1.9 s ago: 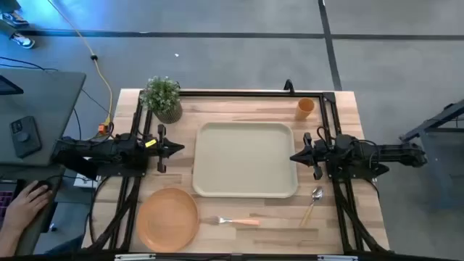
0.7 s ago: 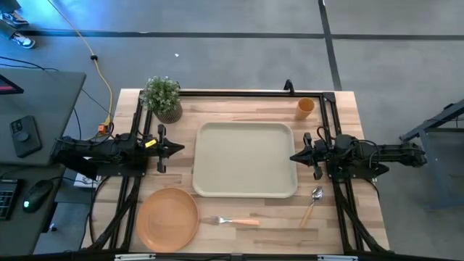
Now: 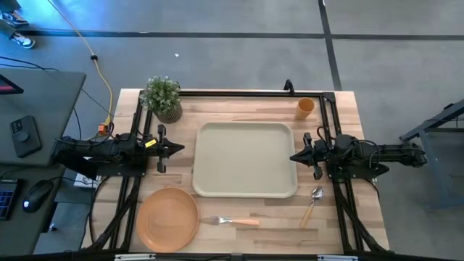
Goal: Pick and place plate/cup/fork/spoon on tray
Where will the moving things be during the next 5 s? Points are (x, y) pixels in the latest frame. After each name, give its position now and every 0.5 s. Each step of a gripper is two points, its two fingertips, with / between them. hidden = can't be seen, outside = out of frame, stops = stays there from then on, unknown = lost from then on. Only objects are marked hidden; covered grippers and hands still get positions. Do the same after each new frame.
robot's left gripper: (184, 147)/(184, 147) (184, 147)/(184, 147) (184, 147)/(184, 147) (184, 146)/(184, 146) (182, 143)/(182, 143) (184, 145)/(184, 145) (184, 143)/(184, 143) (185, 136)/(186, 139) (186, 123)/(188, 128) (190, 117)/(193, 122) (202, 123)/(204, 127)
robot's right gripper: (290, 158)/(290, 158) (290, 158)/(290, 158) (290, 158)/(290, 158) (290, 158)/(290, 158) (289, 157)/(289, 157) (289, 155)/(289, 155) (290, 154)/(290, 154) (292, 138)/(292, 138) (287, 135)/(288, 132) (289, 124)/(292, 118) (283, 127)/(287, 122)

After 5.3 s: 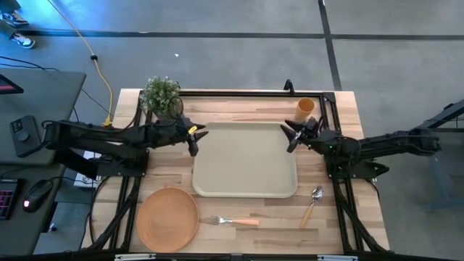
orange cup: (304, 109) (304, 109) hidden (303, 109) (301, 109) (296, 113) (286, 126) (282, 133) (282, 136) stops
robot's left gripper: (206, 127)/(208, 132) (212, 137)/(214, 142) (208, 131)/(211, 136) (206, 132)/(209, 137) (206, 133)/(209, 138) (207, 132)/(210, 137) (208, 131)/(210, 136) (211, 134)/(213, 140) (209, 136)/(211, 142) (191, 148)/(192, 154) (183, 177)/(184, 182)
robot's right gripper: (280, 126)/(284, 121) (266, 126)/(270, 121) (298, 97)/(305, 94) (307, 101)/(313, 99) (305, 108)/(310, 106) (301, 99)/(301, 99) (286, 115)/(286, 115) (288, 136)/(288, 136) (284, 133)/(288, 131) (279, 114)/(284, 109) (245, 136)/(248, 130)

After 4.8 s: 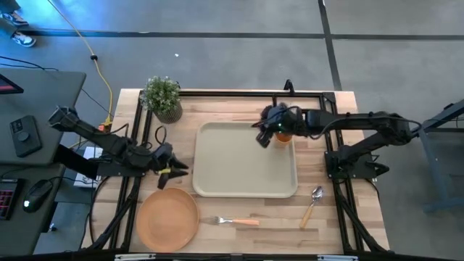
orange plate: (167, 220) (167, 220) (169, 219) (182, 214) (193, 204) (207, 179) (221, 154) (235, 151) (240, 145) (236, 150) (235, 145)
robot's left gripper: (188, 169)/(188, 174) (178, 180)/(179, 185) (172, 182)/(174, 186) (178, 185)/(178, 185) (189, 171)/(189, 171) (202, 138)/(202, 138) (207, 128)/(208, 128) (221, 127)/(221, 127) (222, 129)/(222, 129) (219, 117)/(222, 122) (212, 112)/(215, 119)
robot's right gripper: (256, 127)/(259, 121) (239, 163)/(238, 157) (232, 168)/(231, 161) (236, 164)/(235, 157) (237, 159)/(238, 153) (244, 149)/(246, 143) (245, 147)/(248, 141) (258, 138)/(262, 132) (265, 132)/(270, 127) (278, 124)/(283, 119) (292, 135)/(297, 134)

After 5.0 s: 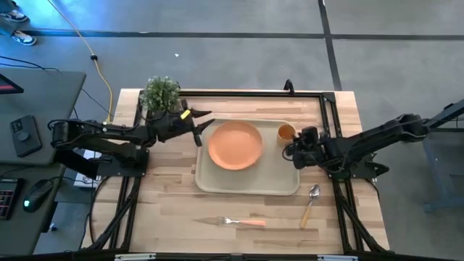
robot's left gripper: (212, 112)/(215, 119) (213, 101)/(216, 107) (212, 88)/(215, 94) (215, 89)/(218, 94) (212, 82)/(215, 88) (209, 91)/(211, 97) (204, 122)/(203, 127) (208, 132)/(208, 136) (219, 131)/(219, 137) stops
robot's right gripper: (292, 135)/(297, 134) (300, 132)/(306, 131) (311, 127)/(317, 128) (304, 139)/(310, 139) (306, 133)/(312, 133) (300, 138)/(306, 137) (306, 167)/(311, 165) (319, 187)/(325, 185) (312, 191)/(317, 188) (307, 196)/(313, 194) (309, 194)/(315, 192)

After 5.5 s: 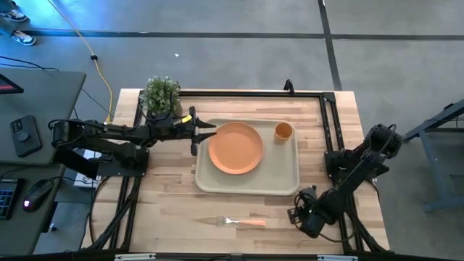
spoon with wooden handle: hidden hidden hidden hidden hidden hidden hidden (272, 162) (266, 148) (260, 135) (259, 126)
robot's left gripper: (216, 127)/(217, 133) (216, 126)/(217, 132) (216, 126)/(217, 132) (216, 131)/(216, 136) (214, 137)/(215, 142) (215, 141)/(215, 146) (215, 139)/(215, 144) (215, 139)/(215, 144) (211, 132)/(212, 134) (227, 114)/(229, 118) (244, 109)/(247, 115)
robot's right gripper: (299, 216)/(305, 215) (305, 209)/(311, 207) (309, 205)/(314, 204) (310, 206)/(311, 206) (296, 189)/(296, 189) (284, 165)/(284, 165) (283, 161)/(284, 160) (276, 161)/(277, 161) (268, 147)/(269, 146) (259, 129)/(259, 128) (255, 120)/(256, 120)

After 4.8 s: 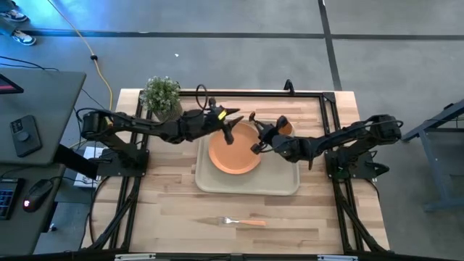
orange plate: (236, 148) (236, 148) (236, 148) (236, 148) (236, 148) (231, 151) (225, 154) (232, 152) (238, 151) stops
spoon with wooden handle: (257, 128) (260, 122) (256, 117) (254, 117) (235, 104) (223, 123) (210, 141) (208, 144) (207, 147) stops
robot's left gripper: (240, 110)/(243, 116) (249, 108)/(251, 113) (248, 104)/(251, 109) (247, 102)/(248, 104) (235, 99)/(235, 99) (214, 124)/(214, 124) (214, 131)/(214, 131) (209, 129)/(209, 129) (209, 131)/(209, 131) (207, 131)/(208, 132) (205, 130)/(207, 132)
robot's right gripper: (255, 123)/(255, 123) (255, 114)/(256, 114) (252, 110)/(253, 110) (250, 112)/(250, 112) (242, 121)/(245, 117) (235, 146)/(237, 139) (242, 152)/(243, 146) (257, 151)/(258, 145) (259, 147)/(261, 140) (256, 147)/(256, 141) (253, 151)/(254, 144)

